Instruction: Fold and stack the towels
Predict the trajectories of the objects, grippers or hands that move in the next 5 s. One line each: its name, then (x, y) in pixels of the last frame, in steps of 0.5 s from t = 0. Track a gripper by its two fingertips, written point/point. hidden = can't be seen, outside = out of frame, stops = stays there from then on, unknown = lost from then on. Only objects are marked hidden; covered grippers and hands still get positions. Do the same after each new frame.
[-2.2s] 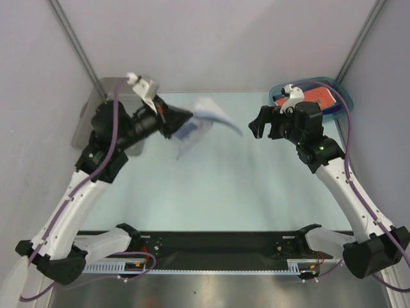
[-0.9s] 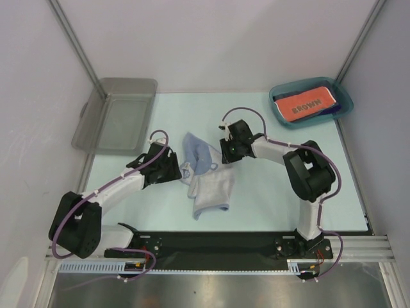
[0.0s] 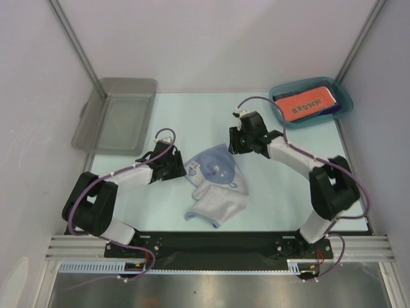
blue bear towel: (218, 185) (218, 185) (218, 185) (221, 177) (226, 156) (231, 167) (231, 167) (230, 165) (230, 162) (231, 166) (232, 171)
robot's left gripper: (174, 176)/(185, 173) (179, 167)/(187, 165) (184, 164)/(184, 164) (191, 150)/(191, 150) (195, 119)/(195, 119) (192, 123)/(192, 123) (200, 96)/(200, 96) (201, 103)/(201, 103) (203, 119)/(203, 119) (207, 153)/(207, 153) (210, 171)/(210, 171)
robot's right gripper: (230, 150)/(237, 149) (224, 148)/(230, 146) (226, 145)/(227, 145) (244, 141)/(244, 141) (269, 115)/(269, 115) (288, 125)/(288, 125) (256, 92)/(256, 92) (246, 102)/(246, 102) (256, 117)/(256, 117) (260, 141)/(260, 141) (262, 164)/(262, 164)

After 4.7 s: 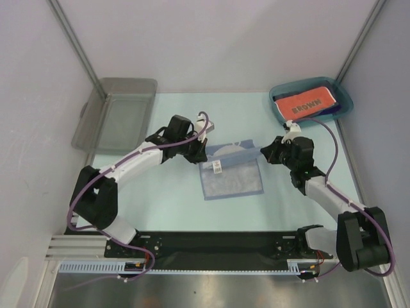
blue bear towel: (231, 169) (232, 172) (232, 172) (231, 172) (228, 173) (227, 173) (227, 173) (227, 173) (227, 173) (227, 173) (227, 177)
robot's left gripper: (207, 160)/(207, 160) (209, 179)/(209, 179) (205, 183)/(210, 187) (201, 176)/(208, 178) (186, 174)/(193, 175) (195, 191)/(202, 192) (195, 192)/(201, 192) (199, 189)/(199, 189) (199, 187)/(199, 187) (200, 187)/(200, 187) (197, 198)/(197, 198)
robot's right gripper: (262, 149)/(262, 149) (262, 174)/(262, 174) (262, 181)/(267, 183) (259, 181)/(265, 184) (253, 189)/(258, 191) (255, 191)/(259, 193) (256, 192)/(257, 193) (257, 193)/(257, 193) (257, 189)/(258, 190) (258, 188)/(258, 188) (259, 200)/(259, 200)

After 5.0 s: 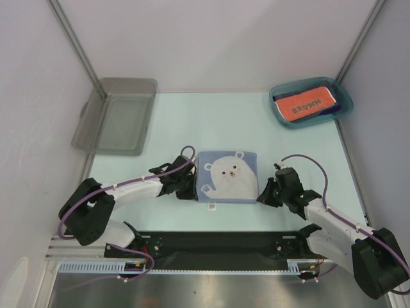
robot's left gripper: (197, 198)/(197, 198) (198, 192)/(198, 192) (195, 201)/(195, 201) (192, 191)/(199, 192) (200, 161)/(205, 161) (201, 157)/(206, 157) (202, 150)/(208, 150) (200, 153)/(207, 153) (196, 132)/(204, 135) (197, 146)/(203, 149) (198, 147)/(202, 149)
robot's right gripper: (258, 199)/(258, 199) (256, 191)/(256, 191) (257, 205)/(257, 205) (257, 196)/(263, 198) (254, 163)/(256, 163) (255, 157)/(257, 157) (255, 151)/(258, 152) (255, 150)/(257, 151) (251, 145)/(257, 144) (252, 151)/(256, 150) (253, 152)/(256, 151)

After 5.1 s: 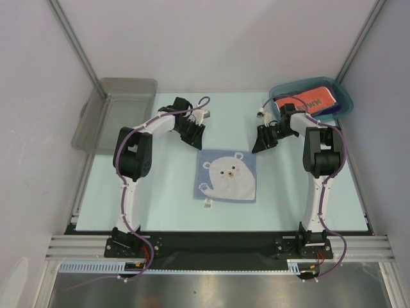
blue bear towel: (225, 176) (225, 176) (225, 176) (225, 176) (225, 176) (225, 176) (225, 176) (226, 172) (226, 164) (225, 162) (225, 166)
robot's left gripper: (198, 147)/(201, 149) (198, 147)/(200, 148) (198, 148)/(199, 148) (196, 147)/(201, 150) (193, 140)/(200, 144) (198, 150)/(204, 154) (203, 150)/(203, 150) (201, 146)/(201, 146) (200, 132)/(200, 132) (199, 143)/(199, 143) (198, 151)/(198, 151)
robot's right gripper: (253, 152)/(256, 151) (251, 154)/(254, 153) (253, 153)/(254, 153) (252, 154)/(253, 153) (252, 154)/(253, 153) (252, 154)/(253, 153) (251, 153)/(253, 152) (253, 145)/(253, 145) (254, 138)/(254, 138) (257, 141)/(257, 141) (256, 151)/(256, 151)

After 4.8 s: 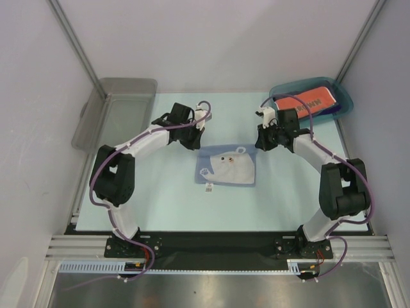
blue bear towel: (225, 165) (225, 168) (225, 171) stops
robot's left gripper: (199, 147)/(199, 147) (198, 158)/(198, 158) (198, 171)/(198, 171) (196, 174)/(197, 175) (197, 165)/(201, 168) (193, 172)/(198, 173) (200, 159)/(206, 159) (196, 163)/(203, 163) (197, 176)/(203, 177) (189, 185)/(197, 185) (190, 173)/(200, 173)
robot's right gripper: (257, 145)/(257, 145) (257, 160)/(257, 160) (256, 170)/(256, 170) (254, 176)/(258, 175) (249, 168)/(252, 168) (252, 176)/(255, 177) (249, 164)/(252, 164) (254, 164)/(257, 164) (247, 176)/(251, 177) (250, 182)/(256, 183) (251, 174)/(263, 177)

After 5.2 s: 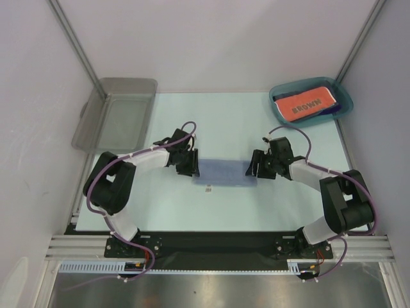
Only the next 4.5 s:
blue bear towel: (225, 173) (224, 173) (227, 169) (242, 145) (270, 119) (292, 107) (300, 102) stops
robot's left gripper: (192, 175)/(199, 175) (196, 176)/(196, 176) (192, 176)/(199, 175) (171, 146)/(180, 144) (175, 156)/(183, 154) (178, 157)/(186, 155) (178, 155)/(187, 154) (178, 154)/(187, 153) (177, 154)/(187, 153) (177, 145)/(188, 144)
robot's right gripper: (247, 174)/(258, 175) (247, 176)/(250, 176) (251, 168)/(251, 168) (264, 131)/(264, 131) (292, 107)/(292, 107) (316, 98)/(316, 98) (323, 95)/(323, 95) (324, 92)/(324, 92) (320, 91)/(337, 90) (301, 88)/(303, 88)

